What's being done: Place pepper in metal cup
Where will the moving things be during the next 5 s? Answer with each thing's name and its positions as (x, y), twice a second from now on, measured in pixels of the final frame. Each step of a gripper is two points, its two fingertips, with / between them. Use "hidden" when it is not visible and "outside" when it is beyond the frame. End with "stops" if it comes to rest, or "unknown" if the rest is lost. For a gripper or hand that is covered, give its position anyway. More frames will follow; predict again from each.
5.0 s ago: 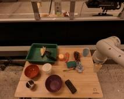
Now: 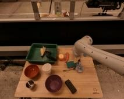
robot's right gripper: (75, 61)/(72, 49) (75, 59)/(72, 48) (76, 58)/(72, 47) (76, 57)/(73, 46) (77, 57)/(73, 46) (77, 57)/(73, 46) (77, 56)/(74, 46) (78, 56)/(75, 46) (78, 55)/(76, 45) (78, 55)/(75, 45) (77, 54)/(75, 44)

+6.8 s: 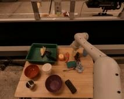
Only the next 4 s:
red chili pepper: (67, 57) (67, 57) (67, 57) (67, 57) (66, 58) (65, 58) (65, 56) (67, 54) (66, 52)
round orange fruit: (61, 57) (61, 57) (61, 57) (61, 57) (61, 57) (61, 56) (60, 54) (61, 55) (61, 55)
robot's right gripper: (74, 55)/(70, 46) (74, 57)/(69, 48) (73, 57)/(68, 48) (72, 57)/(66, 49) (71, 58)/(65, 51) (69, 56)/(67, 54) (70, 53)/(69, 53) (72, 51)/(71, 50) (70, 49)/(69, 48)

